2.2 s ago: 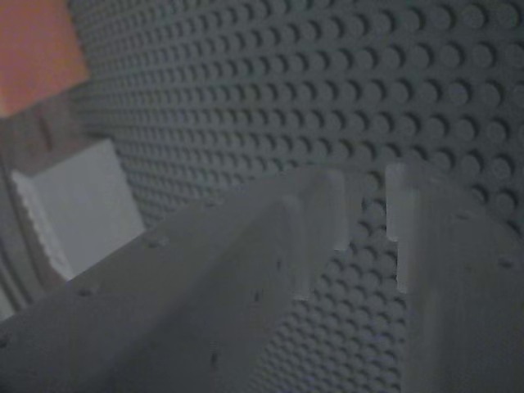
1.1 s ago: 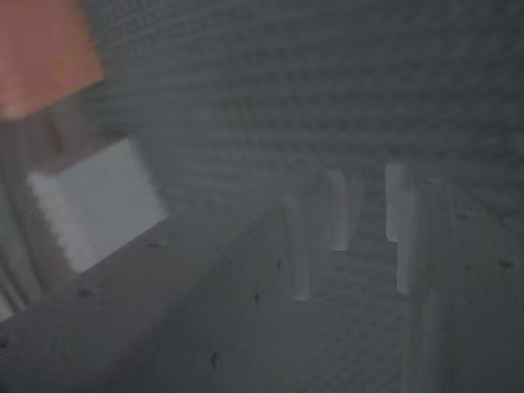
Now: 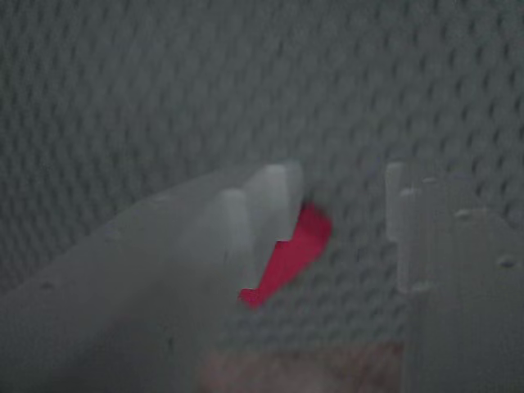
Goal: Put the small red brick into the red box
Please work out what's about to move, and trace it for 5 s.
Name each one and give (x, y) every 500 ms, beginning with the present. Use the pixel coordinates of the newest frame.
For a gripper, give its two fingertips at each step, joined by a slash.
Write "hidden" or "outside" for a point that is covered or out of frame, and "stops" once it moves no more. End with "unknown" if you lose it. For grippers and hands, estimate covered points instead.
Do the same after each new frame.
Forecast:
small red brick: (280, 250) (223, 145) (166, 39) (301, 56) (301, 113) (304, 133) (307, 129) (311, 124) (337, 120) (342, 120) (342, 120)
gripper: (298, 168)/(393, 169) (315, 170)/(393, 169) (332, 173)/(393, 169) (303, 169)/(393, 169) (273, 166)/(393, 169) (262, 165)/(393, 169) (262, 165)/(393, 169) (263, 165)/(393, 169) (300, 168)/(393, 169) (308, 169)/(393, 169) (308, 169)/(393, 169)

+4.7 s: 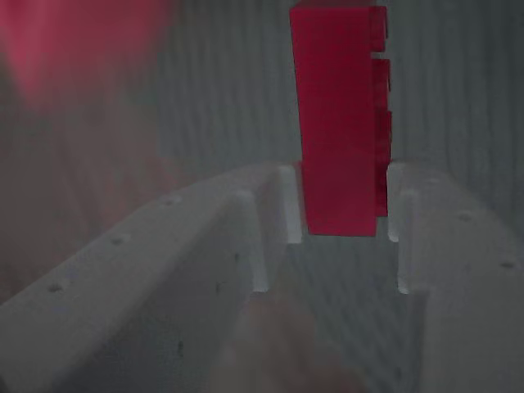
gripper: (308, 169)/(393, 169) (308, 169)/(393, 169) (307, 169)/(393, 169) (306, 169)/(392, 169) (309, 169)/(392, 169) (328, 171)/(393, 169) (347, 174)/(393, 169) (359, 175)/(393, 169) stops

